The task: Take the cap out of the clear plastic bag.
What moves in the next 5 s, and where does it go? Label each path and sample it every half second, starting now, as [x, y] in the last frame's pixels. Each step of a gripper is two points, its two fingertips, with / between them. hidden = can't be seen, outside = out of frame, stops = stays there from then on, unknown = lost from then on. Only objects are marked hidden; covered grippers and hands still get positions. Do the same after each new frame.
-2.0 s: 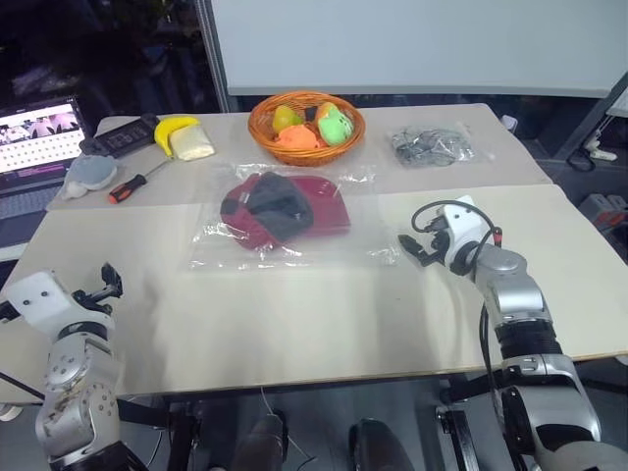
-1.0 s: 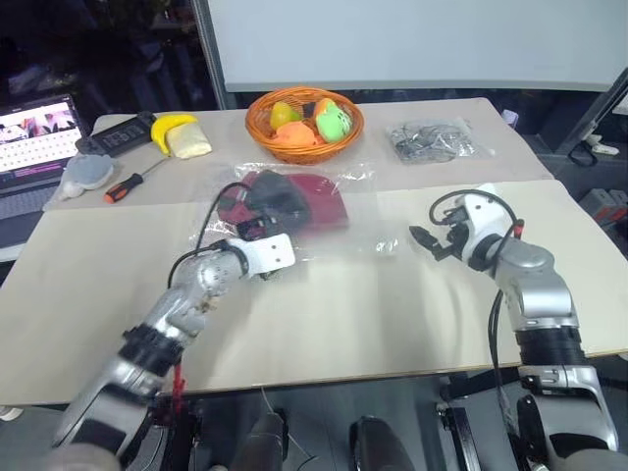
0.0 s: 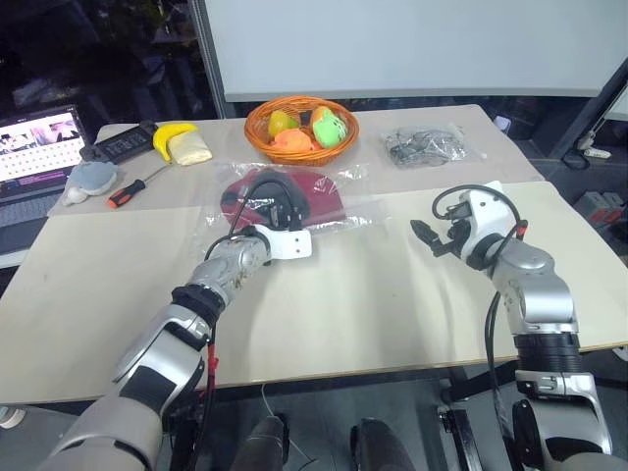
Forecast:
red baseball cap: [282, 201] [285, 194] [299, 262] [300, 278] [297, 275] [297, 275] [297, 275] [297, 275] [293, 264] [289, 232] [289, 226]
clear plastic bag: [289, 204] [293, 204] [307, 284] [309, 302] [306, 297] [306, 297] [306, 297] [306, 297] [304, 287] [298, 242] [297, 232]
left gripper: [285, 199]/[287, 207] [268, 207]/[269, 212] [274, 268]/[274, 273] [248, 256]/[247, 271] [201, 213]/[199, 246] [114, 163]/[186, 167] [271, 265]/[295, 316] [316, 345]/[313, 401] [293, 323]/[293, 371] [261, 286]/[263, 314] [253, 281]/[255, 287]
right gripper: [410, 221]/[453, 206] [408, 214]/[451, 200] [413, 215]/[457, 202] [412, 213]/[455, 201] [407, 210]/[450, 198] [397, 209]/[441, 196] [400, 211]/[444, 198] [418, 211]/[460, 198] [421, 211]/[463, 199] [417, 207]/[460, 195] [411, 210]/[453, 198]

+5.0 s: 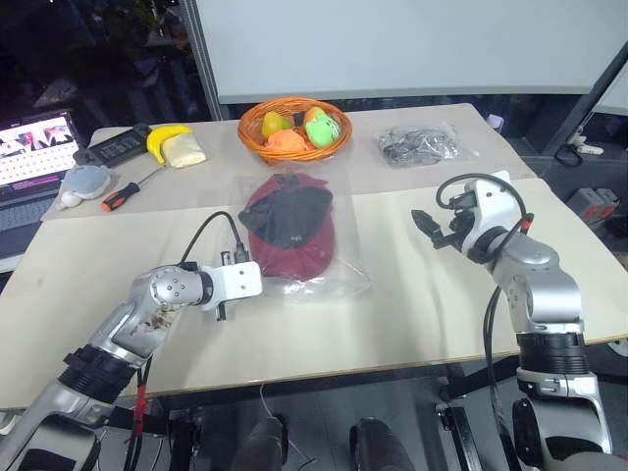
red baseball cap: [289, 226] [292, 213] [294, 215] [295, 217] [296, 217] [296, 217] [298, 217] [300, 217] [300, 217] [302, 214] [310, 212]
clear plastic bag: [297, 232] [293, 215] [290, 229] [291, 235] [294, 235] [296, 235] [297, 232] [295, 228] [297, 227] [299, 223] [305, 220]
left gripper: [253, 281]/[255, 287] [261, 185]/[267, 197] [268, 219]/[271, 229] [278, 255]/[279, 270] [276, 259]/[279, 281] [276, 265]/[279, 276] [278, 246]/[279, 252] [283, 205]/[286, 210] [293, 193]/[296, 198] [294, 194]/[297, 199] [295, 211]/[298, 216]
right gripper: [411, 210]/[453, 198] [401, 212]/[444, 201] [396, 190]/[436, 180] [397, 186]/[434, 178] [397, 198]/[434, 189] [398, 202]/[435, 194] [397, 201]/[434, 193] [359, 219]/[390, 204] [289, 299]/[312, 264] [298, 262]/[327, 241] [322, 242]/[347, 218]

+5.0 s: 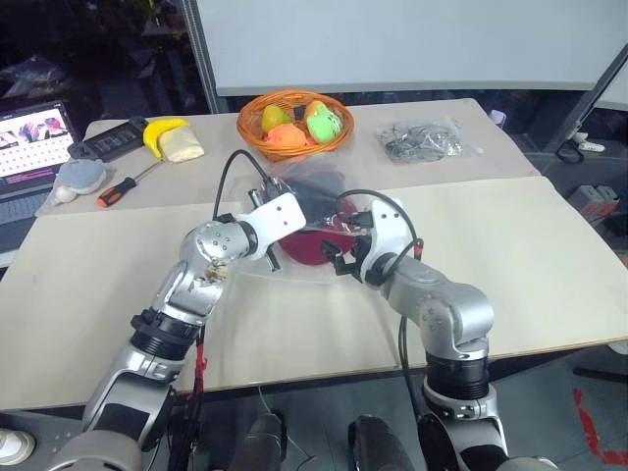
red baseball cap: [310, 212] [314, 215] [313, 216] [308, 215] [306, 220] [321, 245] [333, 252] [339, 269] [371, 240] [359, 209] [369, 241]
clear plastic bag: [305, 220] [310, 221] [311, 220] [309, 221] [310, 218] [328, 227] [340, 231] [349, 235] [382, 224] [361, 210] [384, 212]
left gripper: [295, 211]/[298, 216] [295, 213]/[298, 218] [295, 213]/[298, 218] [295, 213]/[297, 218] [293, 218]/[296, 223] [305, 227]/[307, 232] [311, 237]/[313, 242] [317, 251]/[319, 256] [325, 247]/[327, 252] [301, 218]/[304, 223] [315, 225]/[317, 230]
right gripper: [322, 242]/[347, 218] [328, 247]/[345, 228] [337, 246]/[345, 236] [335, 243]/[341, 237] [336, 237]/[339, 231] [357, 263]/[360, 257] [371, 271]/[374, 265] [378, 306]/[380, 300] [411, 280]/[413, 274] [384, 242]/[388, 236] [384, 287]/[387, 281]

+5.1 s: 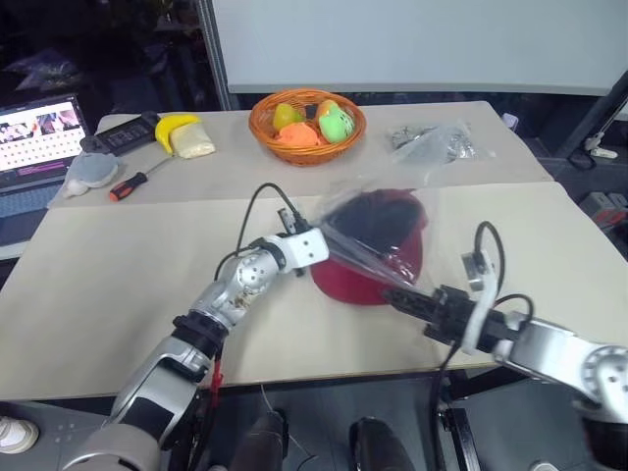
red baseball cap: [371, 247] [355, 279] [329, 300] [350, 191] [394, 70] [362, 93] [360, 112] [382, 118] [403, 125] [386, 133] [314, 131]
clear plastic bag: [389, 213] [404, 212] [415, 205] [382, 182] [356, 159] [357, 170] [365, 178] [372, 185] [380, 193] [370, 201] [315, 207]
left gripper: [318, 227]/[320, 232] [326, 241]/[328, 246] [326, 253]/[328, 258] [301, 234]/[302, 238] [287, 215]/[288, 219] [303, 218]/[303, 222] [311, 224]/[311, 228] [310, 230]/[310, 234] [309, 235]/[309, 239] [294, 240]/[295, 245] [248, 252]/[250, 257]
right gripper: [384, 296]/[387, 290] [415, 344]/[417, 338] [440, 382]/[440, 375] [419, 267]/[421, 261] [397, 143]/[401, 136] [400, 169]/[405, 163] [407, 183]/[411, 177] [418, 184]/[421, 178] [428, 185]/[432, 178] [411, 193]/[414, 186] [331, 197]/[335, 191]

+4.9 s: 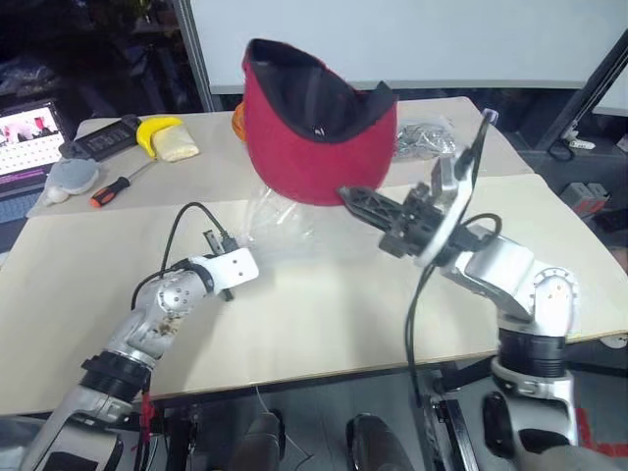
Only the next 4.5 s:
red baseball cap: [319, 126] [296, 153] [316, 98] [355, 25] [361, 130] [300, 226] [301, 229] [310, 232] stops
clear plastic bag: [319, 206] [299, 211] [311, 213] [325, 215] [319, 225] [309, 234] [310, 237] [316, 239] stops
left gripper: [250, 252]/[252, 257] [239, 253]/[241, 258] [250, 253]/[252, 258] [263, 253]/[265, 258] [258, 258]/[260, 263] [254, 264]/[256, 269] [250, 270]/[260, 293] [251, 262]/[269, 301] [177, 248]/[219, 267] [0, 299]/[86, 274]
right gripper: [338, 194]/[341, 188] [303, 207]/[307, 201] [322, 161]/[327, 155] [360, 99]/[365, 92] [410, 163]/[414, 157] [357, 255]/[361, 248] [354, 264]/[370, 238] [368, 263]/[385, 231] [393, 240]/[416, 215] [433, 219]/[465, 201]

